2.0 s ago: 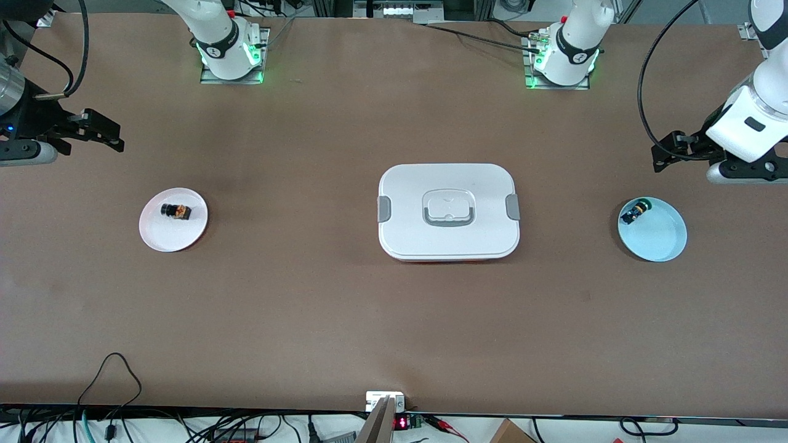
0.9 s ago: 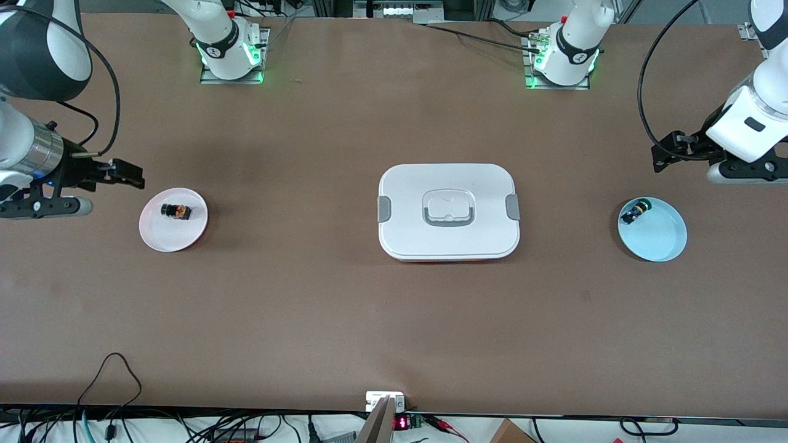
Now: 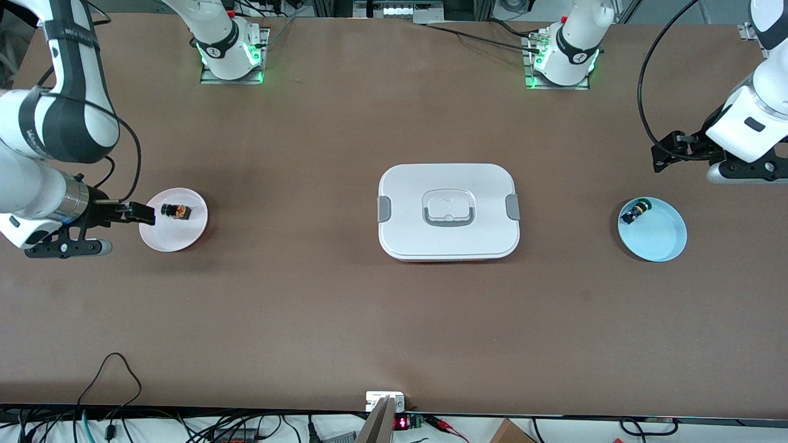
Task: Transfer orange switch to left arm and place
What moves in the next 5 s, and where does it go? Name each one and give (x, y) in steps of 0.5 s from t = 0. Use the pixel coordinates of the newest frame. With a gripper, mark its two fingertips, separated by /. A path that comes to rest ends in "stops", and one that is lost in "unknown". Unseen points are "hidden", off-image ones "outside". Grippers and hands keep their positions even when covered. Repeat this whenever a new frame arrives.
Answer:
robot's right gripper: (110, 223)/(151, 221) (132, 224)/(168, 223) (141, 217)/(175, 216) (148, 214)/(181, 214) (152, 217)/(184, 217) (154, 212)/(185, 212) stops

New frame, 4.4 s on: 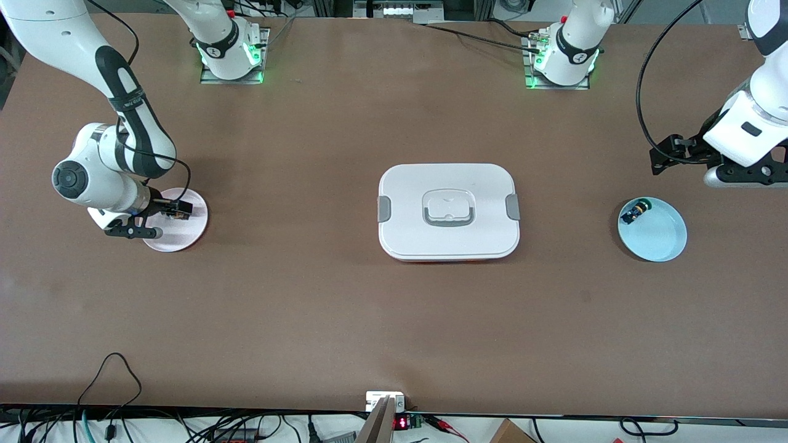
orange and black switch: (176, 212) (176, 212) (176, 212) (174, 213) (167, 217) (171, 214) (200, 198) (262, 165) (334, 120) (387, 86) (404, 78)
robot's left gripper: (655, 171)/(706, 170) (655, 171)/(706, 171) (654, 171)/(705, 171) (655, 172)/(706, 171) (654, 172)/(705, 172) (654, 172)/(706, 172) (654, 173)/(705, 172) (644, 170)/(688, 170) (623, 139)/(655, 141) (580, 118)/(594, 127) (572, 88)/(567, 105)
robot's right gripper: (157, 209)/(188, 211) (159, 208)/(189, 210) (164, 209)/(186, 211) (162, 212)/(185, 212) (154, 220)/(179, 218) (149, 222)/(177, 217) (182, 208)/(212, 197) (235, 188)/(261, 165) (334, 135)/(354, 100) (387, 105)/(396, 63) (407, 102)/(408, 60)

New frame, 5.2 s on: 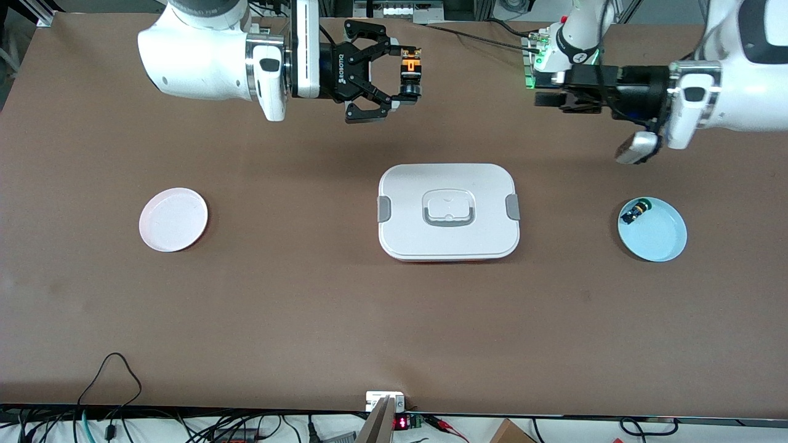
orange and black switch: (411, 74) (417, 86) (432, 85) (434, 84) (436, 82) (438, 81) (450, 83) (473, 113) (499, 163) hidden hidden
robot's left gripper: (535, 81)/(535, 99) (491, 88)/(491, 106) (445, 85)/(449, 104) (432, 75)/(439, 94) (427, 64)/(432, 78) (428, 66)/(431, 75) (442, 68)/(444, 77) (454, 79)/(457, 88) (483, 145)/(491, 152) (536, 187)/(549, 195) (602, 193)/(615, 204)
robot's right gripper: (415, 98)/(414, 55) (423, 110)/(421, 69) (438, 106)/(438, 64) (441, 104)/(441, 62) (442, 104)/(442, 62) (443, 103)/(443, 61) (441, 106)/(441, 52) (438, 109)/(439, 52) (416, 124)/(421, 67) (385, 141)/(388, 86) (344, 145)/(343, 93)

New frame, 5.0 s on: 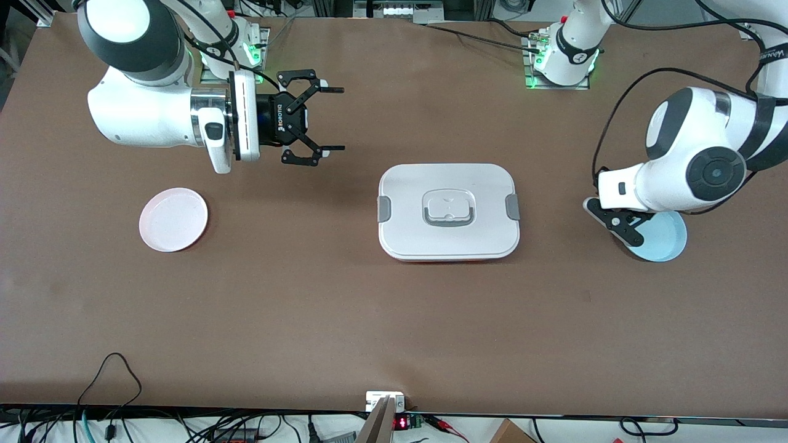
robot's left gripper: (600, 192)/(613, 203) (648, 213)/(659, 225) (663, 224)/(672, 236) (660, 224)/(668, 236) (656, 221)/(672, 246) (657, 211)/(677, 241) (646, 192)/(676, 219) (640, 189)/(681, 207) (660, 199)/(710, 204) (662, 174)/(712, 176) (656, 168)/(705, 171)
robot's right gripper: (345, 145)/(344, 93) (313, 146)/(325, 104) (261, 147)/(288, 121) (175, 144)/(217, 134) (86, 150)/(136, 149) (77, 154)/(127, 153) (87, 167)/(136, 164) (85, 161)/(133, 159) (83, 154)/(132, 152) (75, 152)/(125, 150) (75, 147)/(125, 145)

